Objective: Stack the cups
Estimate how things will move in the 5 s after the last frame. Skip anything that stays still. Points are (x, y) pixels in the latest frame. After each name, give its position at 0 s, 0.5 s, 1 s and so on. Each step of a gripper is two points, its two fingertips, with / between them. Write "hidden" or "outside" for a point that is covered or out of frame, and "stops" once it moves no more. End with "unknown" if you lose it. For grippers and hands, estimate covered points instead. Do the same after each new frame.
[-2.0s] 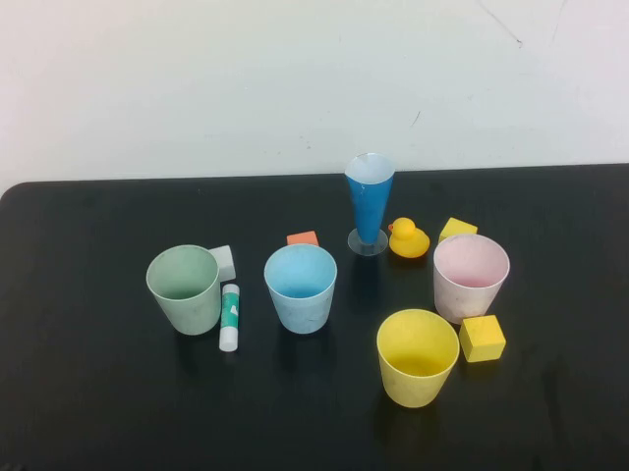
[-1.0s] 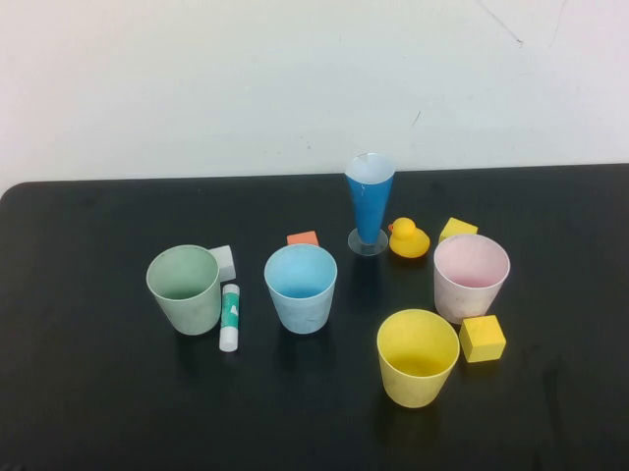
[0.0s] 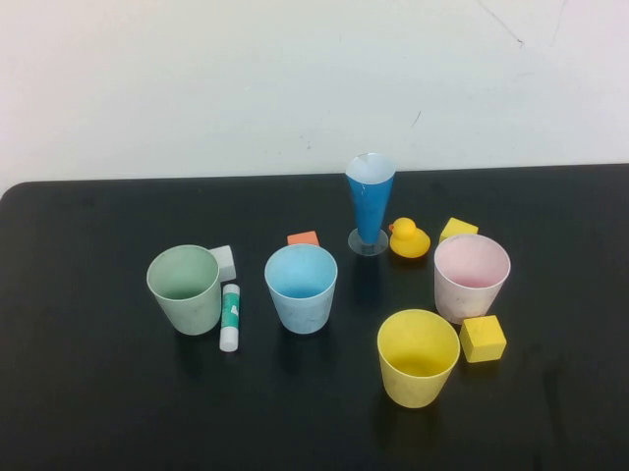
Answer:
green cup: (185, 288) (185, 288) (185, 288) (184, 286) (183, 274) (181, 262) (276, 224) (301, 278) stops
green and white glue stick: (229, 318) (229, 318) (229, 318) (230, 318) (235, 317) (240, 317) (255, 317) (263, 316) (260, 316) (255, 317) (255, 317)
robot's left gripper: outside outside (20, 335)/(20, 335) (96, 242)/(148, 242) (149, 257)/(195, 262) (173, 244)/(175, 244) (258, 197)/(260, 198) (258, 212)/(285, 215) outside (3, 161)/(3, 161) outside
robot's right gripper: outside outside outside outside outside outside outside outside (627, 364)/(627, 364) (497, 399)/(498, 389) (430, 352)/(441, 319)

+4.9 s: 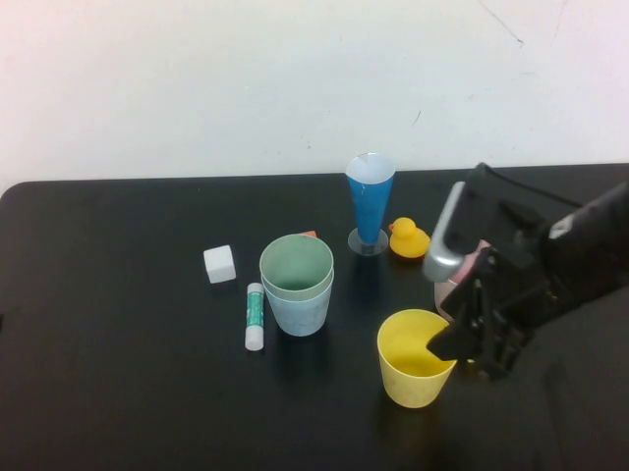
yellow cup: (417, 356) (425, 353) (420, 357) (428, 324) (443, 265) (457, 224) (467, 254) (446, 264) (379, 246) (312, 228) (298, 251)
pink cup: (470, 278) (470, 278) (470, 278) (470, 278) (470, 278) (470, 278) (470, 281) (444, 276) (376, 258) (309, 240) (298, 262)
robot's left gripper: outside outside outside outside outside outside outside outside outside outside (4, 383)/(5, 383)
robot's right gripper: (438, 352)/(449, 317) (423, 357)/(435, 325) (414, 349)/(422, 322) (405, 330)/(409, 302) (407, 340)/(408, 337) (480, 180)/(481, 177) (472, 235)/(476, 228) (468, 276)/(477, 259) (443, 164)/(445, 161) (311, 218)/(312, 213) (312, 231)/(319, 210)

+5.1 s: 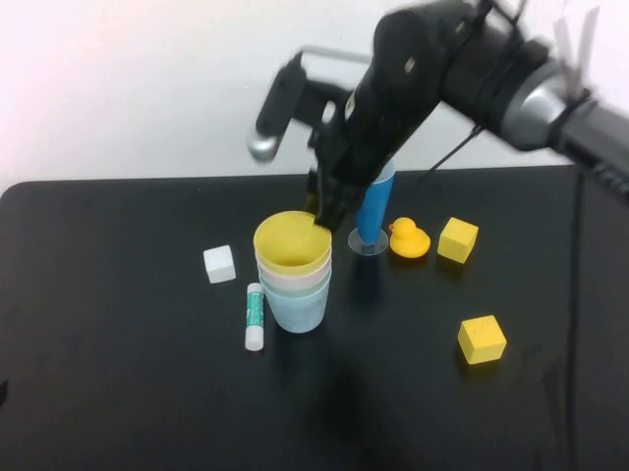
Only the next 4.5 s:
robot's right gripper: (313, 217)/(321, 192) outside outside outside outside outside outside outside outside outside

